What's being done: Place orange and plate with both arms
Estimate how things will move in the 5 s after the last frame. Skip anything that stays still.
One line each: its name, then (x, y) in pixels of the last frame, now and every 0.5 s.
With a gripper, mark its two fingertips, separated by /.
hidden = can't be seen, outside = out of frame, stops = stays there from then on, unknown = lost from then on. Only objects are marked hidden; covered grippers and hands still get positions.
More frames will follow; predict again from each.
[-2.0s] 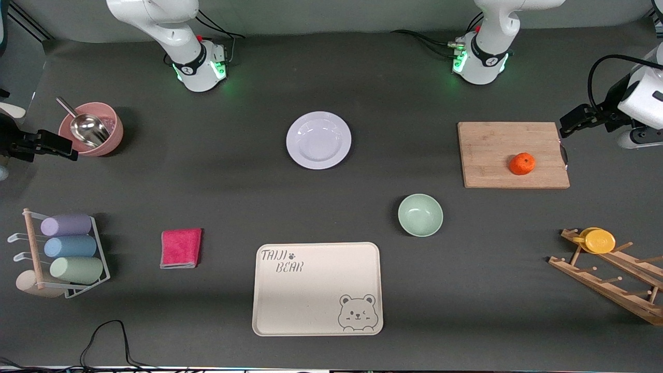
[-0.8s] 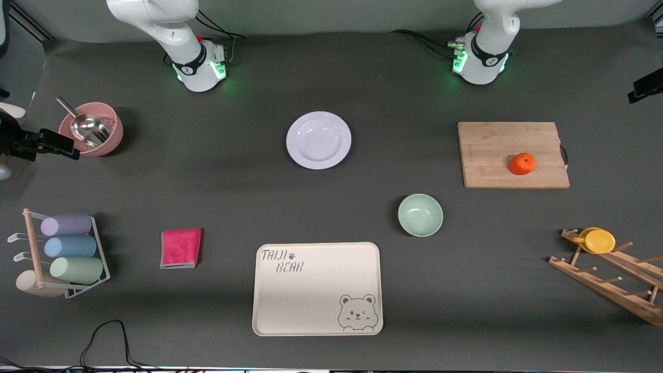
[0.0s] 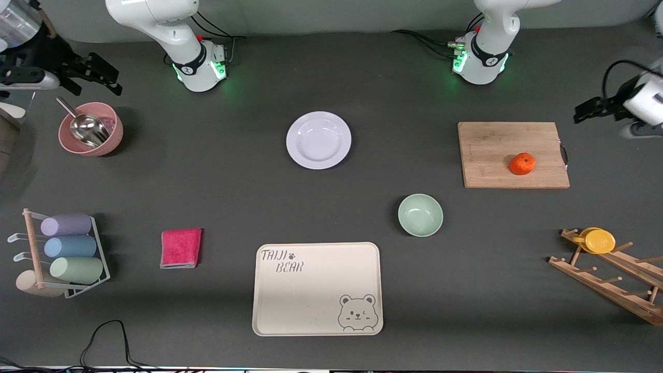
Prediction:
orange: (522, 164) (522, 164) (522, 164) (522, 164) (530, 156) (551, 138) (584, 108) (536, 114) (408, 130) hidden hidden
robot's left gripper: (575, 121)/(613, 119) (532, 153)/(561, 149) (517, 166)/(544, 162) (511, 166)/(537, 162) (513, 167)/(532, 164) (533, 145)/(557, 142) (572, 107)/(604, 104) (535, 112)/(566, 108) (393, 133)/(417, 125) (334, 138)/(354, 130) (320, 144)/(337, 136)
robot's right gripper: (83, 93)/(121, 93) (109, 95)/(143, 93) (165, 115)/(188, 107) (212, 130)/(225, 120) (236, 141)/(242, 129) (249, 144)/(253, 132) (251, 142)/(255, 133) stops

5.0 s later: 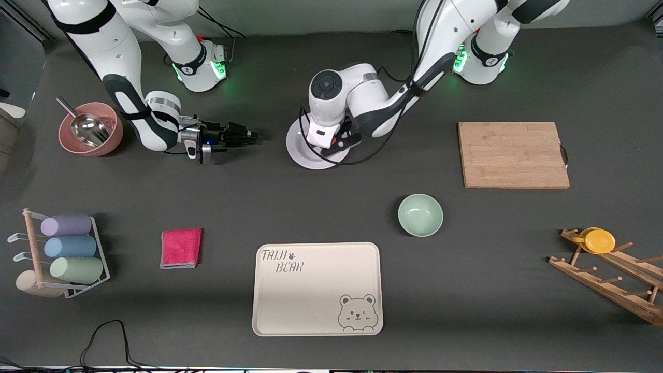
orange: hidden hidden (325, 144) (325, 144) (325, 144) (325, 144) (327, 148) (332, 144) (325, 164) (329, 238) (326, 300)
pale lavender plate: (318, 140) (318, 140) (318, 140) (318, 140) (318, 140) (318, 140) (321, 143) (324, 139) (317, 159) (320, 232) (318, 294)
robot's left gripper: (320, 144)/(337, 136) (313, 143)/(332, 134) (327, 154)/(351, 142) (397, 156)/(430, 145) (523, 162)/(562, 157) (587, 147)/(629, 141) (573, 132)/(616, 126) (571, 131)/(614, 125) (568, 128)/(612, 123) (568, 126)/(613, 122) (572, 123)/(617, 118)
robot's right gripper: (256, 141)/(258, 136) (257, 141)/(259, 136) (257, 143)/(258, 138) (266, 147)/(268, 142) (287, 148)/(288, 143) (292, 148)/(293, 146) (294, 148)/(294, 148) (294, 145)/(294, 145) (285, 164)/(285, 163) (284, 237)/(284, 237) (281, 294)/(281, 294)

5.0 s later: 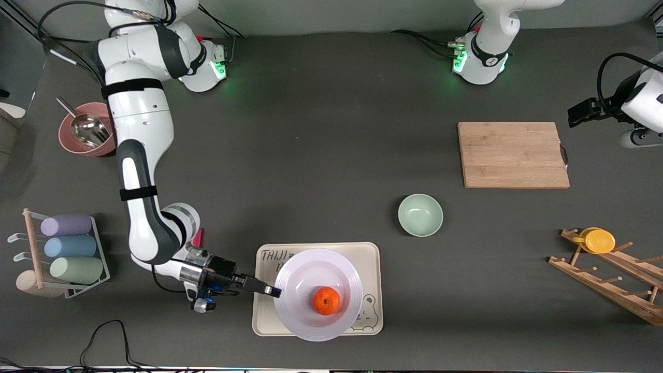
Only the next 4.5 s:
robot's right gripper: (281, 294)/(281, 294) (288, 290)/(288, 290) (290, 285)/(290, 285) (287, 284)/(290, 284) (262, 283)/(268, 284) (194, 252)/(207, 250) (96, 193)/(125, 188) (50, 170)/(88, 166) stops

